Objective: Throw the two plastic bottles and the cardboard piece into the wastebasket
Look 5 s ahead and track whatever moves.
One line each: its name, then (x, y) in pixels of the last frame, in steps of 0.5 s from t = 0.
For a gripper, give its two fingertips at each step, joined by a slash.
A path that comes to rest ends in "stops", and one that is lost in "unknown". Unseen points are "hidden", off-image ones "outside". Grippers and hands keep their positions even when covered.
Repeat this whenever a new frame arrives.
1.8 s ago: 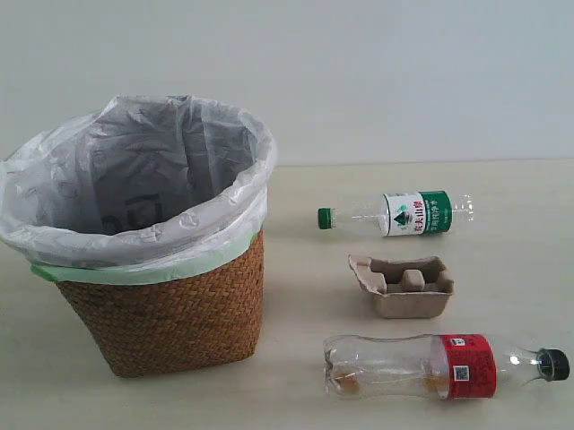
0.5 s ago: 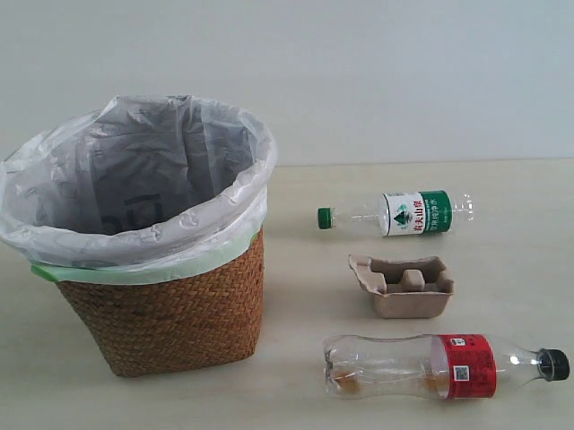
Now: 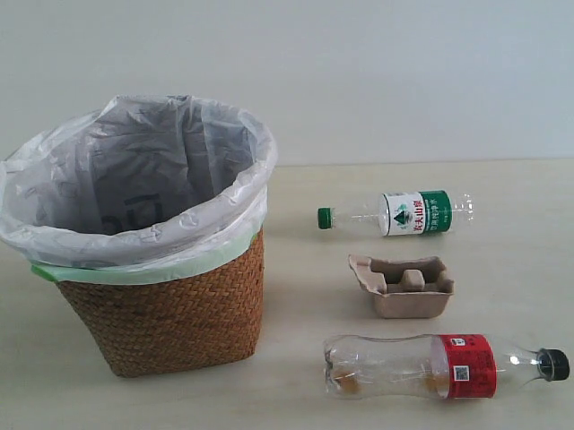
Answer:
clear plastic bottle with red label: (443, 366) (443, 366) (443, 366) (443, 366) (448, 378) (464, 387) (515, 232) (567, 78) (544, 72) (362, 47) (336, 130)
clear plastic bottle with green label: (399, 214) (399, 214) (399, 214) (399, 214) (399, 214) (399, 214) (399, 214) (399, 214) (399, 214) (399, 214) (399, 188)
brown cardboard egg carton piece: (404, 287) (404, 287) (404, 287) (404, 287) (404, 287) (404, 287) (404, 287) (404, 287) (404, 287) (404, 287) (418, 299)
robot's right gripper: outside outside (527, 382)/(512, 276) (478, 413)/(460, 317) (467, 425)/(452, 335) outside/(480, 387) outside outside outside (238, 9)/outside (168, 68)/outside

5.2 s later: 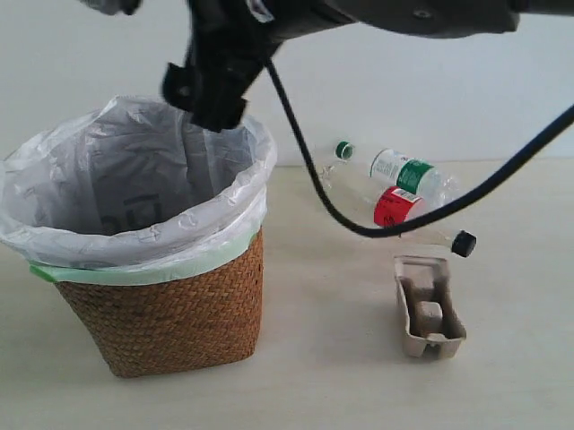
clear plastic bottle with red label: (393, 206) (395, 204) (395, 204) (394, 208) (403, 193) (422, 102) (455, 45) (418, 54) (504, 27) (323, 61) (136, 173)
clear plastic bottle with green label: (399, 171) (408, 185) stops
robot's right gripper: (194, 81)/outside (408, 200)/(484, 152) (381, 208)/(442, 165) (366, 229)/(403, 184) (384, 226)/(405, 199) (392, 102)/(433, 81) (377, 39)/(432, 39) (313, 36)/(366, 49) (468, 12)/outside (297, 51)/(349, 74) outside/(213, 38)

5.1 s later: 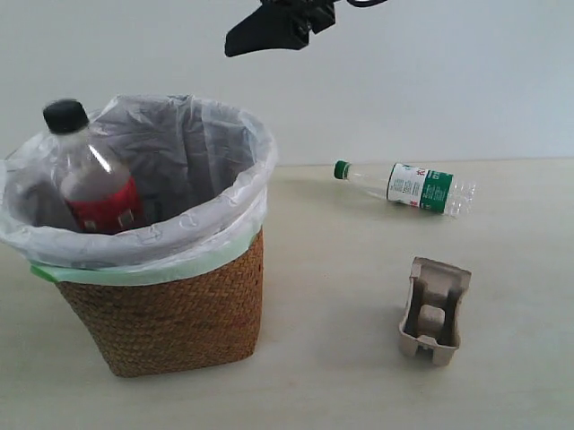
clear plastic bottle with red label: (102, 199) (146, 199) (131, 225) (131, 225) (131, 225) (131, 225) (131, 225) (131, 225) (131, 225) (131, 225) hidden
clear plastic bottle with green label: (408, 186) (408, 186) (408, 186) (408, 186) (406, 182) (406, 154) (410, 82) (438, 30) (507, 31) (502, 57) (388, 122)
robot's right gripper: outside/(222, 43) (354, 88)/(419, 72) (442, 164)/(492, 134) (413, 199)/(442, 161) (415, 204)/(430, 172) (403, 171)/(428, 142) (391, 97)/(433, 79) (349, 51)/(401, 60) (463, 83)/(523, 69) (417, 61)/(478, 68) outside/(229, 39)

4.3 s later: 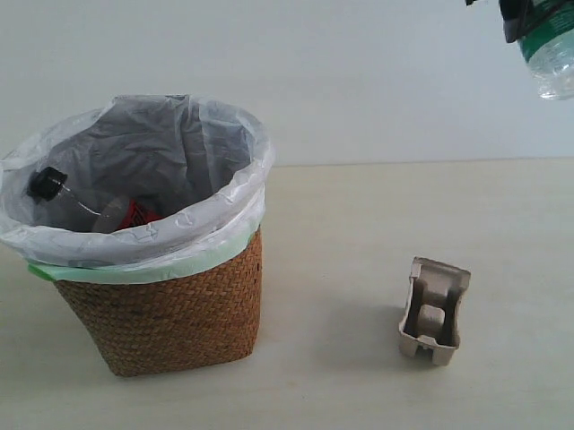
clear plastic bottle with red label: (131, 225) hidden hidden hidden hidden hidden hidden hidden hidden hidden (131, 245)
clear plastic bottle with green label: (548, 31) (434, 96) (319, 161) (205, 226) stops
brown cardboard egg carton piece: (434, 311) (434, 311) (434, 311) (434, 311) (434, 311) (434, 311) (463, 254) (499, 182) (535, 111) (349, 118) hidden
robot's right gripper: (510, 34)/outside outside/(239, 29) (203, 60)/(293, 92) (388, 236)/(469, 223) (378, 292)/(457, 310) (393, 293)/(467, 312) (402, 312)/(429, 318) (358, 120)/(386, 132) (447, 102)/(483, 103) (359, 110)/(410, 125) (197, 1)/(290, 73)

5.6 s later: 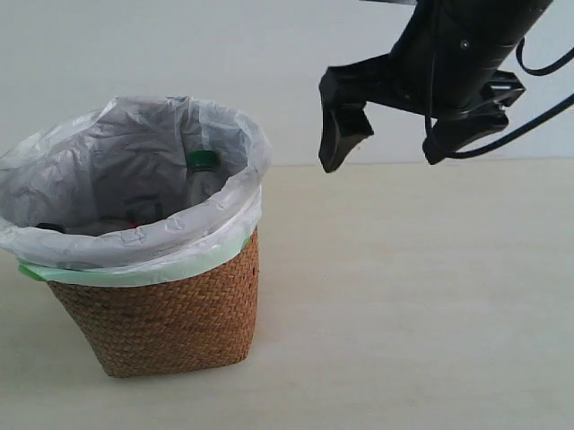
robot's right gripper: (326, 167)/(421, 159) (446, 127)/(452, 126) outside outside outside outside outside outside outside outside outside

